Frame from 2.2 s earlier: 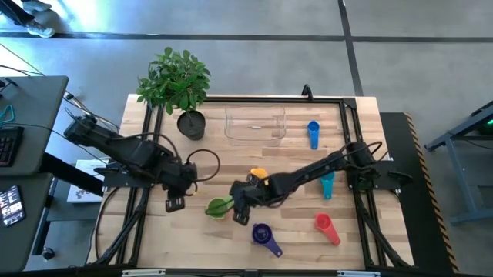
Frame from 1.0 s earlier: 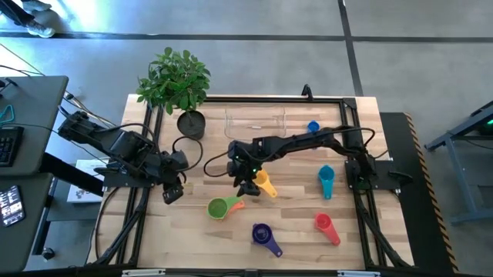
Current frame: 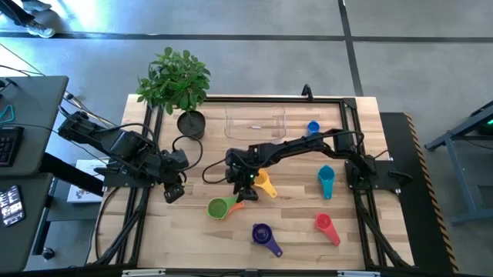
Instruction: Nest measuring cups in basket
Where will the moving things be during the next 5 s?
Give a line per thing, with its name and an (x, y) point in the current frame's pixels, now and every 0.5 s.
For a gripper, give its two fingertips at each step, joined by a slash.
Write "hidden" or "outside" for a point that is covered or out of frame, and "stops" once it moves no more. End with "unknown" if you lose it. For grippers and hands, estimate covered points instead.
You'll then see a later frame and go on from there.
green measuring cup: (222, 206) (221, 205) (220, 202) (220, 199) (222, 192) (223, 183) (223, 173) (226, 171) (241, 157) (252, 144) (248, 150)
orange measuring cup: (224, 209) (223, 209) (220, 196) (223, 197) (224, 194) (224, 191) (223, 188) stops
robot's left gripper: (182, 183)/(183, 186) (182, 183)/(183, 186) (182, 183)/(183, 186) (182, 183)/(183, 186) (182, 183)/(183, 186) (183, 183)/(184, 186) (184, 180)/(185, 183) (180, 177)/(181, 180) (178, 176)/(179, 179) (178, 176)/(179, 179) (180, 172)/(181, 174)
robot's right gripper: (237, 203)/(235, 196) (237, 203)/(236, 199) (238, 203)/(238, 203) (238, 202)/(238, 202) (237, 195)/(237, 195) (240, 188)/(240, 188) (238, 179)/(238, 179) (240, 180)/(240, 180) (256, 168)/(256, 168) (267, 156)/(267, 156) (262, 155)/(262, 155)

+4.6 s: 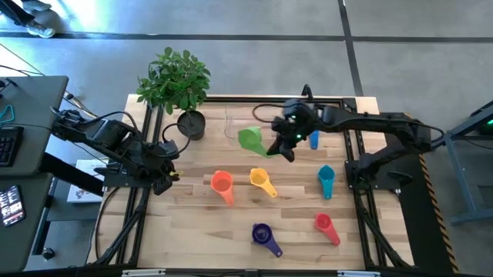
green measuring cup: (253, 142) (246, 153) (239, 164) (231, 175) (221, 183) (222, 182) (221, 185) (222, 185) stops
robot's right gripper: (267, 155)/(267, 155) (261, 158)/(261, 158) (255, 177)/(255, 177) (235, 194)/(235, 194) (229, 201)/(229, 201) (228, 198)/(228, 198) (229, 200)/(229, 200) (229, 200)/(229, 200) (229, 201)/(230, 201) (232, 206)/(233, 205) (233, 202)/(233, 200)

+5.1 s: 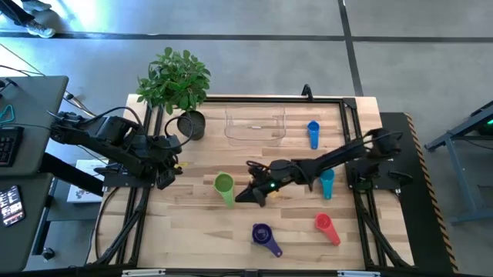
purple measuring cup: (266, 239) (266, 239) (266, 239) (266, 239) (266, 239) (266, 239) (267, 238) (269, 233) (252, 218) (232, 190) (223, 178)
robot's right gripper: (236, 201)/(236, 200) (252, 194)/(252, 192) (264, 197)/(264, 193) (271, 205)/(270, 200) (266, 214)/(265, 206) (263, 226)/(262, 218) (266, 229)/(265, 222) (265, 225)/(265, 224) (252, 209)/(252, 209) (234, 178)/(234, 178) (225, 162)/(225, 162)

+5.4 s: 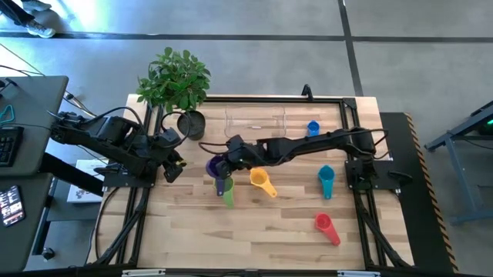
purple measuring cup: (217, 172) (221, 182) (224, 185) stops
robot's left gripper: (184, 161)/(186, 164) (185, 161)/(186, 164) (185, 160)/(186, 163) (185, 160)/(186, 163) (185, 160)/(186, 163) (185, 160)/(186, 163) (185, 160)/(186, 163) (185, 160)/(186, 163) (185, 159)/(186, 161) (185, 158)/(187, 160) (186, 150)/(188, 153)
robot's right gripper: (223, 162)/(223, 162) (225, 169)/(225, 169) (228, 172)/(228, 172) (227, 176)/(227, 176) (226, 175)/(228, 174) (226, 175)/(228, 173) (249, 177)/(251, 174) (263, 171)/(264, 168) (267, 163)/(268, 159) (273, 154)/(273, 153) (277, 141)/(277, 141)

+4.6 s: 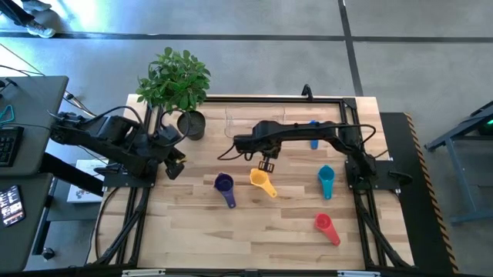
yellow measuring cup: (262, 181) (262, 181) (262, 181) (262, 181) (262, 181) (262, 181) (262, 181) (265, 182) (255, 184) (241, 174) (227, 164)
robot's left gripper: (186, 156)/(187, 159) (186, 149)/(188, 151) (187, 146)/(188, 148) (187, 143)/(189, 144) stops
robot's right gripper: (275, 151)/(275, 151) (277, 140)/(277, 140) (289, 142)/(289, 142) (279, 152)/(281, 150) (264, 163)/(266, 159) (263, 172)/(265, 169) (261, 173)/(263, 169) (262, 175)/(263, 174) (254, 176)/(254, 176) (243, 155)/(243, 155) (232, 156)/(232, 156)

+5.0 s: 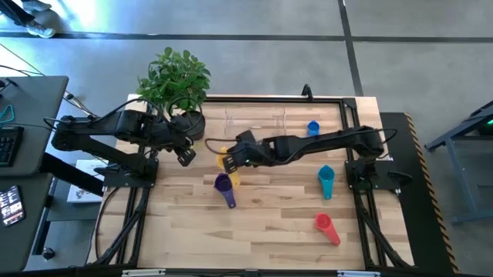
yellow measuring cup: (227, 164) (227, 175) (226, 186) (226, 188) stops
robot's left gripper: (190, 142)/(192, 145) (190, 143)/(192, 145) (190, 143)/(191, 145) (190, 143)/(191, 145) (190, 143)/(191, 145) (190, 143)/(191, 145) (189, 147)/(191, 149) (188, 157)/(190, 160) (190, 168)/(191, 170) (201, 174)/(203, 176) (207, 181)/(208, 183)
robot's right gripper: (232, 156)/(232, 156) (232, 172)/(232, 172) (229, 178)/(229, 178) (228, 179)/(231, 178) (228, 179)/(231, 178) (230, 175)/(233, 173) (223, 185)/(226, 183) (250, 167)/(253, 165) (269, 151)/(272, 148) (276, 140)/(279, 138) (281, 137)/(284, 135)

